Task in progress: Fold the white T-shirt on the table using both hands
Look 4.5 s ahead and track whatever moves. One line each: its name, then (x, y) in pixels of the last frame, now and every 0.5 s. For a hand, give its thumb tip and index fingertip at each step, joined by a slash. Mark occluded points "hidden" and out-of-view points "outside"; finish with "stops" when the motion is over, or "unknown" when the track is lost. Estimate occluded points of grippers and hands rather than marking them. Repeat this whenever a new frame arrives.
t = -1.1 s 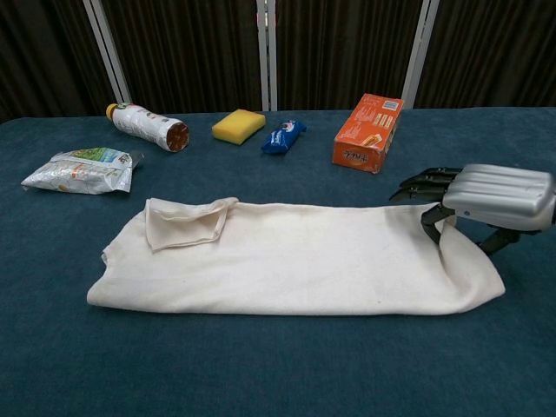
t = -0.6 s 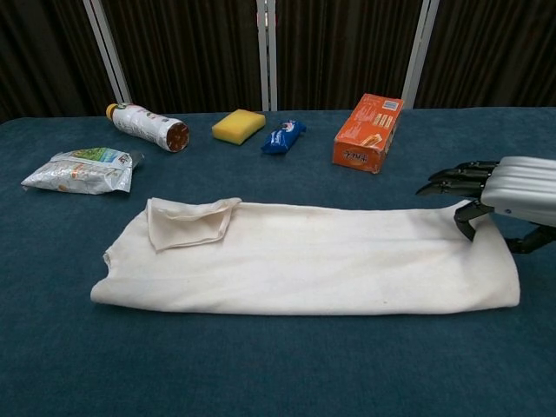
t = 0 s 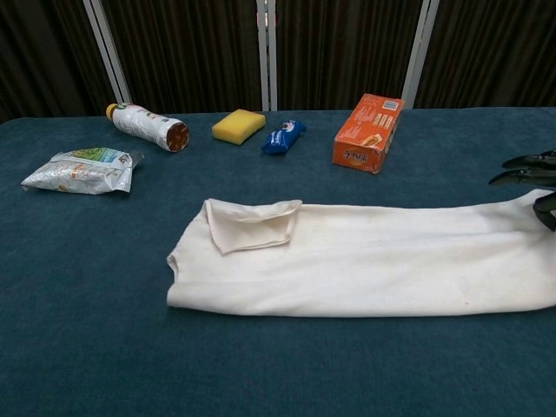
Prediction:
white T-shirt: (384, 260) (469, 260) (440, 259) (403, 253) (379, 249) (367, 250) (367, 254) stops
five-fingered robot hand: (554, 236)/(554, 230) outside (554, 200)/(538, 199) (463, 172)/(445, 175) (374, 156)/(356, 153) (325, 171)/(307, 165) (311, 203)/(292, 195) (302, 220)/(283, 213) (298, 236)/(267, 217) (314, 248)/(229, 178)

